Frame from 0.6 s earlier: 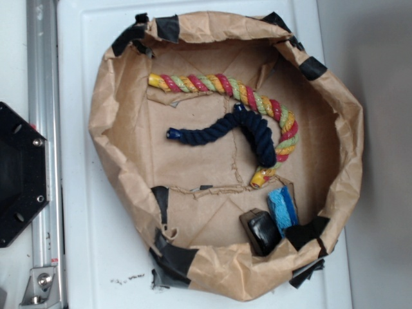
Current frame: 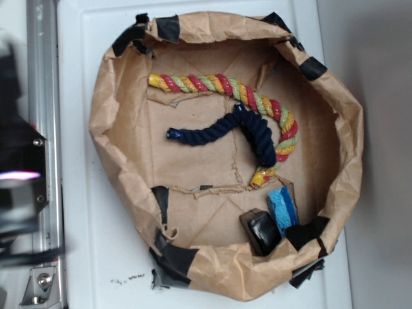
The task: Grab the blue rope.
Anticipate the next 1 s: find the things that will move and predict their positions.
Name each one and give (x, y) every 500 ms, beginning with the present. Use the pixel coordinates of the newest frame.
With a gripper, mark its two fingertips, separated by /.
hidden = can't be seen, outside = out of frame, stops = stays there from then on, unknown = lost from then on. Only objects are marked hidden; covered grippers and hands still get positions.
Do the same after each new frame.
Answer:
black robot gripper: outside (230, 122)/(278, 134) (239, 130)/(279, 144)

